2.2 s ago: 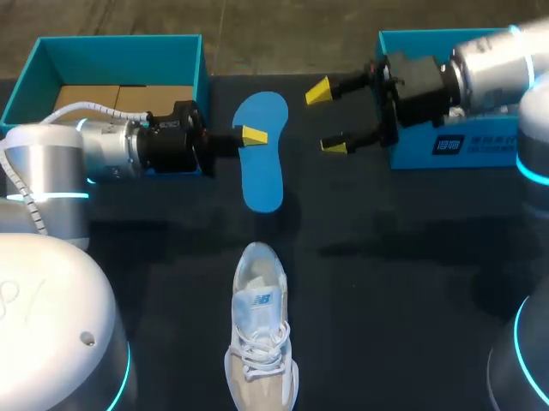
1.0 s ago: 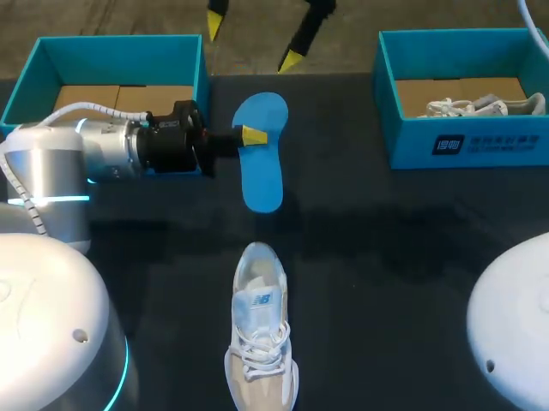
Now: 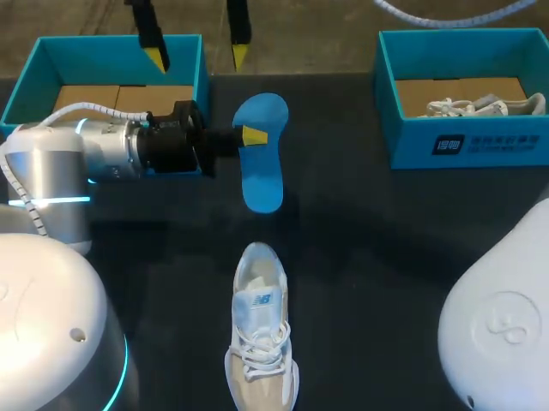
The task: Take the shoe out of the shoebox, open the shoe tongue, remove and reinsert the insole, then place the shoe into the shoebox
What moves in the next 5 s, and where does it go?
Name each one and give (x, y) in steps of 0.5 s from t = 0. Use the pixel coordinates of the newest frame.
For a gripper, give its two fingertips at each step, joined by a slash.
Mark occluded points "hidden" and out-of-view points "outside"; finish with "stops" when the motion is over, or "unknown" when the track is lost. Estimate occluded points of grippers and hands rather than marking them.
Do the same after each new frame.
blue and black insole: (261, 150) (261, 150) (261, 151) (261, 151) (261, 151) (261, 151) (254, 140) (246, 124) (242, 110) (241, 103) (227, 110)
robot's left gripper: (267, 141)/(266, 139) (267, 141)/(266, 139) (267, 141)/(266, 139) (267, 141)/(266, 139) (266, 141)/(266, 139) (266, 141)/(266, 139) (262, 136)/(261, 134) (249, 123)/(248, 122) (250, 125)/(249, 126) (250, 125)/(250, 127) (237, 123)/(237, 126)
robot's right gripper: (170, 73)/(235, 70) (205, 73)/(270, 74) (231, 72)/(293, 82) (248, 76)/(302, 99) (259, 78)/(300, 112) (268, 90)/(294, 131) (278, 98)/(294, 141) stops

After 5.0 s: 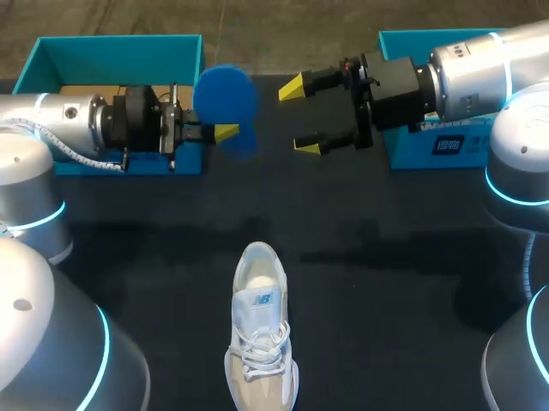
blue and black insole: (227, 110) (230, 120) (234, 124) (238, 128) (241, 130) (244, 130) (247, 130) stops
robot's left gripper: (237, 123)/(237, 126) (242, 121)/(242, 124) (243, 118)/(243, 121) (244, 114)/(245, 116) (246, 115)/(246, 118) (245, 114)/(246, 116) (255, 114)/(255, 117) stops
robot's right gripper: (280, 99)/(293, 142) (279, 98)/(293, 142) (279, 99)/(293, 142) (279, 98)/(293, 142) (279, 98)/(293, 142) (276, 118)/(288, 157) (257, 127)/(268, 159) (248, 128)/(255, 146) (248, 132)/(253, 147) (246, 130)/(250, 143) (247, 131)/(250, 140)

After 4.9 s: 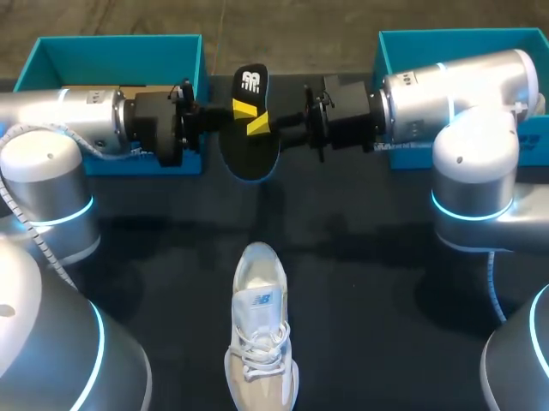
blue and black insole: (250, 127) (249, 126) (250, 124) (261, 128) (270, 134) (282, 146) (283, 156) (273, 165) (266, 175) (259, 185) (252, 197)
robot's left gripper: (256, 114)/(256, 116) (256, 114)/(256, 116) (248, 108)/(248, 127) (211, 120)/(201, 164) (213, 137)/(197, 182) (204, 189)/(182, 236) (208, 189)/(186, 235) (199, 210)/(185, 252) (201, 213)/(187, 255) (197, 243)/(179, 283) (201, 241)/(182, 280)
robot's right gripper: (248, 132)/(250, 140) (248, 135)/(249, 137) (249, 133)/(250, 134) (263, 138)/(264, 139) (265, 147)/(266, 148) (285, 165)/(286, 165) (283, 171)/(284, 172) (270, 191)/(271, 191) (268, 196)/(268, 196) (259, 215)/(260, 215) (256, 222)/(256, 222)

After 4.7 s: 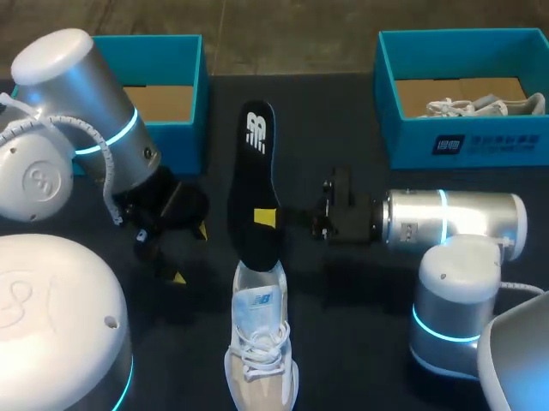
blue and black insole: (255, 189) (250, 203) (246, 210) (247, 213) (248, 216) (248, 224) (249, 231) (251, 228) (254, 219) (257, 214) (257, 214)
robot's left gripper: (200, 242)/(181, 281) (201, 246)/(185, 285) (207, 259)/(192, 297) (210, 263)/(198, 302) stops
robot's right gripper: (255, 216)/(255, 215) (250, 230)/(251, 230) (245, 236)/(245, 236) (244, 239)/(245, 238) (245, 241)/(245, 240) (245, 248)/(245, 248) (245, 256)/(245, 256) (247, 249)/(247, 249) (250, 240)/(251, 240) (254, 236)/(254, 236) (255, 237)/(256, 236)

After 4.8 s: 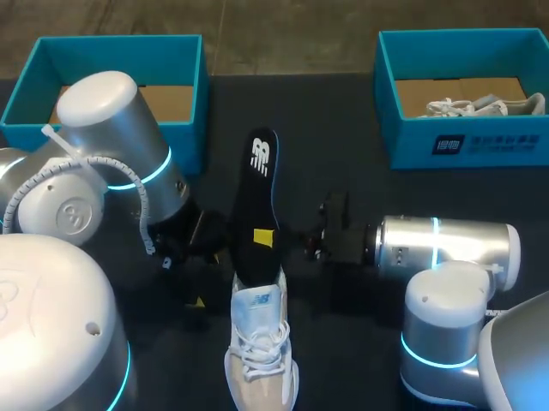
blue and black insole: (257, 212) (257, 217) (257, 223) (258, 232) (259, 241) (258, 248) (255, 252) (253, 256) stops
robot's right gripper: (254, 236)/(255, 236) (255, 240)/(256, 239) (255, 248)/(256, 247) (256, 253)/(256, 253) (257, 266)/(257, 265) (258, 277)/(258, 276) (256, 290)/(256, 289) (252, 291)/(254, 288) (248, 285)/(251, 281) (249, 272)/(253, 267) (251, 261)/(251, 260)

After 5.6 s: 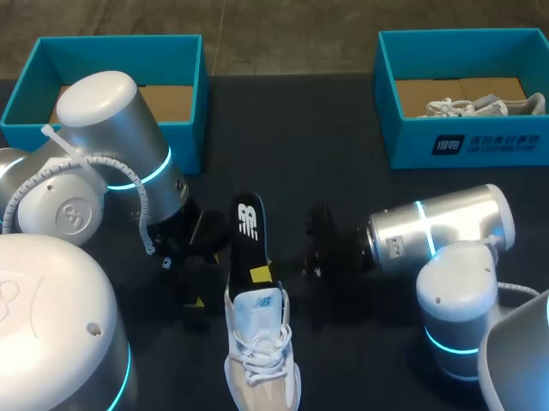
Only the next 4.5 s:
blue and black insole: (253, 273) (254, 282) (255, 285) (255, 285) (256, 293) (256, 304) (256, 307) (257, 310) (259, 318) (259, 325)
robot's right gripper: (252, 276)/(253, 276) (252, 294)/(253, 293) (245, 292)/(249, 287) (241, 274)/(244, 271) (244, 275)/(244, 275) (244, 296)/(245, 295) (238, 290)/(244, 285) (242, 271)/(244, 270) (244, 289)/(245, 288) (240, 293)/(244, 290)

